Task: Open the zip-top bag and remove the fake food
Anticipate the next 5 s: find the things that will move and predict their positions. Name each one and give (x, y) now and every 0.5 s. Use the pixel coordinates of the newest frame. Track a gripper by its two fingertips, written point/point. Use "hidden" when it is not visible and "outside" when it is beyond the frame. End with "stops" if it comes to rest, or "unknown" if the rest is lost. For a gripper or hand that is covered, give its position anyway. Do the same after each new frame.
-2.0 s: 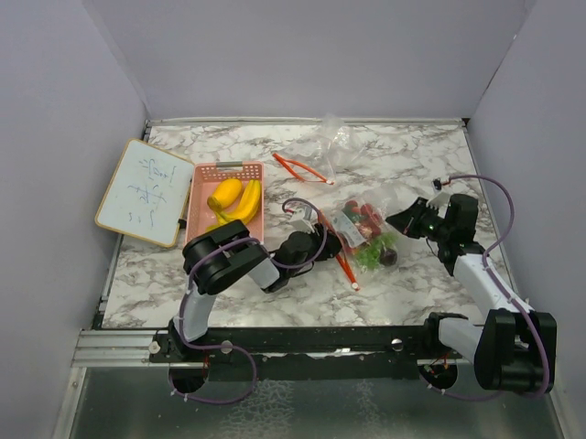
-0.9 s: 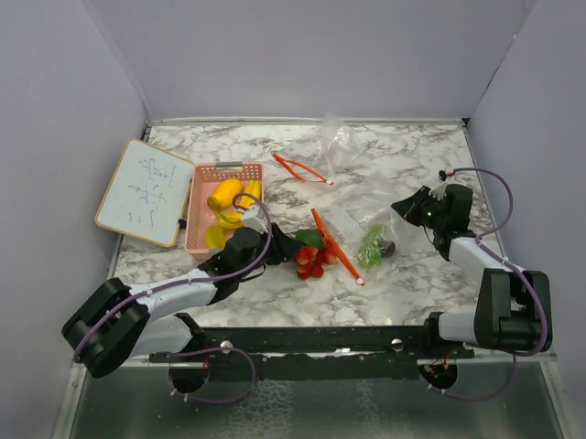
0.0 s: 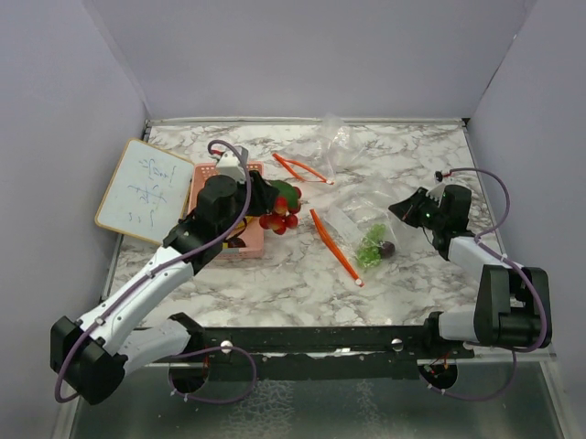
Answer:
clear zip-top bag with orange zipper: (361, 228) (361, 228) (360, 229) (360, 229) (359, 230) (358, 236) (363, 235) (368, 235) (375, 237) (374, 238) (368, 236)
red fruit bunch with green leaf: (281, 208) (241, 214) (236, 229) stops
green grape bunch: (371, 247) (371, 247) (370, 248) (370, 248) (369, 249) (366, 255) (367, 256) (369, 257) (381, 255) (379, 256) (360, 259)
dark purple plum: (386, 249) (386, 249) (385, 250) (385, 250) (385, 251) (382, 258) (383, 258) (384, 258) (394, 253) (395, 255) (378, 260)
robot's left gripper: (266, 189)/(277, 189) (234, 201)/(248, 199) (231, 204)/(258, 202) (289, 233)/(299, 235) (306, 266)/(311, 267) (324, 260)/(328, 260) (339, 256)/(343, 255) (356, 261)/(366, 262) (373, 270)/(383, 273) (370, 274)/(372, 275) (347, 267)/(350, 268)
robot's right gripper: (390, 207)/(390, 207) (390, 207)/(390, 208) (388, 208)/(388, 208) (388, 207)/(388, 207) (387, 210)/(387, 210) (385, 218)/(386, 219) (385, 219)/(385, 219) (385, 220)/(385, 220) (385, 220)/(385, 220) (385, 221)/(385, 221) (390, 221)/(390, 221)

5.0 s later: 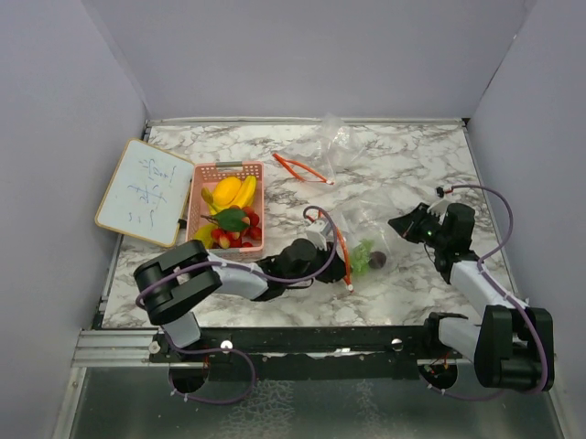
green grape bunch: (360, 259) (311, 229) (263, 200) hidden hidden (227, 184) stops
dark purple plum: (377, 260) (378, 258) (380, 256) (380, 256) (380, 257) (379, 258) (377, 251) (368, 243) (364, 240) stops
robot's left gripper: (348, 268)/(351, 269) (301, 247)/(305, 247) (262, 206)/(267, 206) (220, 169)/(243, 163) (276, 211)/(296, 213) (316, 251)/(327, 253) (332, 250)/(343, 252) (338, 248)/(351, 251) (354, 252)/(356, 252) (357, 251)/(359, 251) (357, 245)/(368, 245)

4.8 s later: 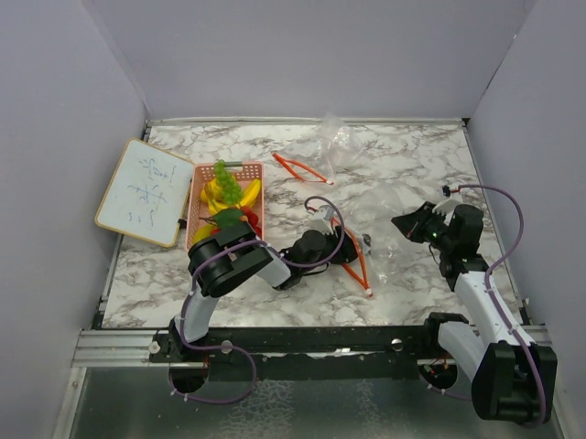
robot's left gripper: (357, 247)/(365, 247) (357, 245)/(369, 247) (352, 250)/(366, 255) (345, 241)/(368, 248) (357, 237)/(377, 244) (370, 240)/(372, 241) (354, 248)/(354, 248) (346, 245)/(364, 253) (350, 242)/(370, 251) (351, 247)/(368, 255) (350, 251)/(362, 256)

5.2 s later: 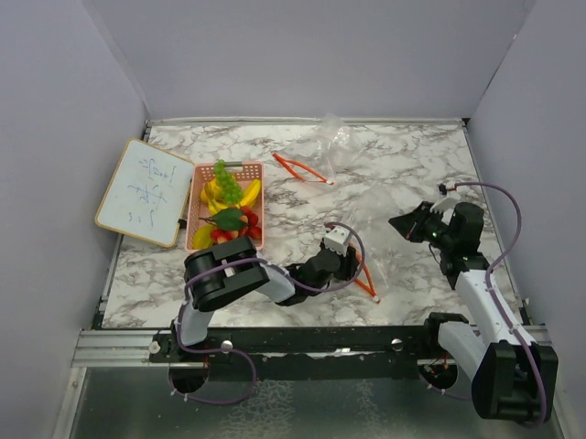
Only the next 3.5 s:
clear zip-top bag with orange zipper: (375, 238) (371, 240) (370, 240) (370, 240) (370, 206) (370, 197) stops
robot's left gripper: (347, 254)/(359, 259) (322, 247)/(334, 254) (249, 191)/(263, 190) (232, 183)/(263, 179) (242, 182)/(273, 181) (252, 192)/(282, 194) (253, 199)/(283, 202) (253, 204)/(282, 205)
robot's right gripper: (390, 219)/(391, 220) (391, 221)/(391, 221) (391, 221)/(391, 221) (392, 220)/(392, 221) (390, 185)/(391, 185) (386, 162)/(399, 166) (392, 185)/(415, 187) (382, 211)/(403, 209)

